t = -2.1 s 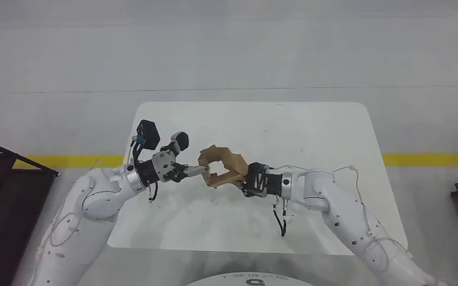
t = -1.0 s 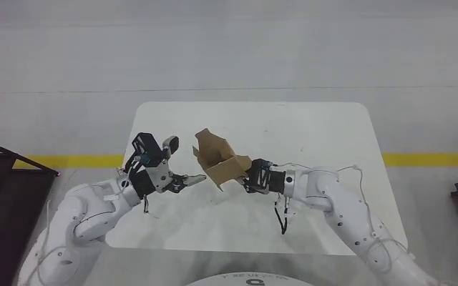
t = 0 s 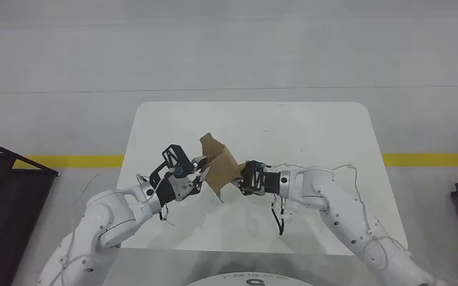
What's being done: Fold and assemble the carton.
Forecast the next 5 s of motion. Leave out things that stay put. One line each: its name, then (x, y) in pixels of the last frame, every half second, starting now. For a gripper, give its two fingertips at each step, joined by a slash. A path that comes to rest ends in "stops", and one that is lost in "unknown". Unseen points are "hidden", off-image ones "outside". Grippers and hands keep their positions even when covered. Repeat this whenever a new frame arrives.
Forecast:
brown cardboard carton: (220, 166) (220, 167) (221, 167) (222, 170) (224, 177) (224, 182) (224, 184) (227, 181) (229, 177) (231, 174) (230, 173)
left gripper: (210, 168)/(207, 157) (213, 173)/(208, 160) (213, 172)/(209, 159) (207, 166)/(197, 151) (192, 158)/(167, 135) (190, 159)/(162, 129) (197, 165)/(173, 131) (207, 171)/(186, 134) (211, 171)/(190, 133) (213, 175)/(192, 135) (216, 174)/(194, 135)
right gripper: (230, 179)/(230, 177) (230, 180)/(230, 178) (231, 181)/(231, 178) (233, 184)/(233, 182) (237, 191)/(237, 189) (238, 194)/(238, 192) (237, 194)/(237, 192) (235, 185)/(235, 182) (237, 179)/(237, 177) stops

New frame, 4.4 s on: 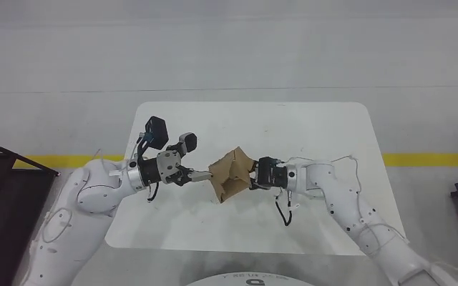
brown cardboard carton: (231, 174) (230, 173) (230, 172) (230, 181) (230, 179) (229, 172) (227, 168) (226, 165) (225, 163) stops
left gripper: (213, 175)/(192, 135) (215, 174)/(194, 135) (218, 174)/(196, 134) (206, 160)/(176, 124) (203, 156)/(169, 120) (209, 164)/(177, 125) (218, 174)/(190, 132) (224, 182)/(199, 138) (223, 185)/(202, 142) (219, 188)/(199, 144) (210, 191)/(190, 144)
right gripper: (238, 177)/(238, 175) (238, 176)/(238, 174) (237, 174)/(237, 172) (237, 173)/(237, 171) (237, 168)/(237, 166) (235, 163)/(235, 161) (233, 160)/(233, 158) (231, 159)/(231, 157) stops

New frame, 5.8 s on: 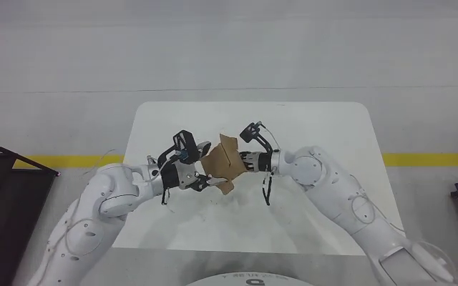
brown cardboard carton: (224, 163) (223, 167) (223, 163) (223, 160) (224, 156) (226, 152) (228, 148) (228, 145) stops
left gripper: (227, 180)/(210, 143) (227, 188)/(207, 144) (223, 177)/(211, 148) (219, 167)/(216, 152) (215, 164)/(198, 140) (210, 164)/(181, 132) (211, 166)/(180, 136) (214, 163)/(193, 141) (213, 157)/(204, 147) (212, 154)/(206, 146) (203, 147)/(186, 135)
right gripper: (228, 162)/(228, 159) (228, 162)/(228, 159) (227, 162)/(227, 160) (227, 162)/(227, 160) (228, 160)/(228, 158) (231, 156)/(231, 154) (233, 151)/(233, 149) (232, 150)/(232, 148) (230, 151)/(230, 148) (227, 152)/(227, 150) (229, 154)/(229, 152)

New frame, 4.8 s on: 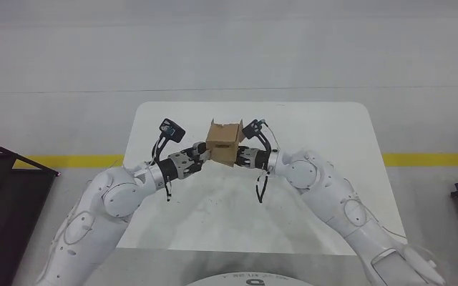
brown cardboard carton: (225, 143) (234, 144) (236, 144) (235, 146) (245, 153) (253, 177) (250, 192) (248, 184) (250, 175) (252, 168) (252, 169)
left gripper: (211, 152)/(204, 144) (190, 141)/(160, 123) (171, 139)/(136, 124) (173, 142)/(138, 127) (176, 145)/(142, 130) (182, 150)/(148, 132) (185, 150)/(151, 132) (186, 149)/(152, 131) (190, 153)/(158, 137) (197, 158)/(167, 143) (214, 165)/(184, 150)
right gripper: (225, 154)/(225, 152) (235, 155)/(235, 153) (235, 158)/(235, 157) (236, 158)/(237, 159) (246, 162)/(246, 164) (250, 177)/(251, 179) (245, 192)/(246, 192) (243, 182)/(245, 183) (251, 166)/(253, 168) (262, 155)/(267, 152) (282, 163)/(304, 142)

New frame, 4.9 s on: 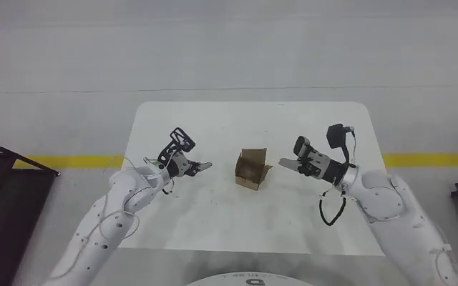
brown cardboard carton: (252, 169) (252, 169) (252, 169) (247, 170) (240, 173) (236, 173) (235, 169) (237, 165) (233, 159) stops
left gripper: (212, 164)/(182, 149) (221, 168)/(195, 152) (225, 167)/(199, 152) (227, 174)/(205, 159) (230, 187)/(212, 169) (229, 189)/(211, 172) (225, 180)/(203, 163) (225, 176)/(201, 158) (216, 174)/(191, 154) (219, 160)/(196, 149) (224, 150)/(211, 147)
right gripper: (279, 162)/(300, 138) (292, 167)/(320, 156) (278, 169)/(307, 157) (264, 168)/(289, 155) (250, 165)/(269, 149) (240, 156)/(260, 139) (245, 169)/(270, 154) (246, 179)/(271, 167) (244, 162)/(268, 150) (244, 155)/(267, 145) (244, 155)/(267, 145)

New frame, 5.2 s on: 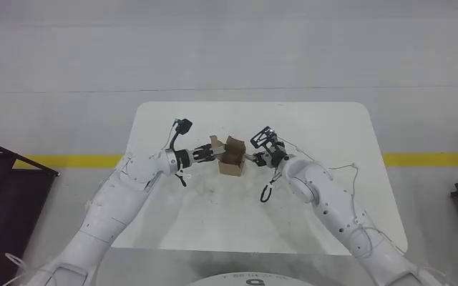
right gripper: (244, 155)/(267, 145) (247, 157)/(272, 145) (242, 164)/(264, 149) (231, 164)/(245, 146) (230, 162)/(242, 145) (229, 159)/(239, 143) (231, 151)/(245, 138) (241, 134)/(261, 127) (228, 147)/(246, 137) (228, 147)/(244, 138) (230, 141)/(247, 134)

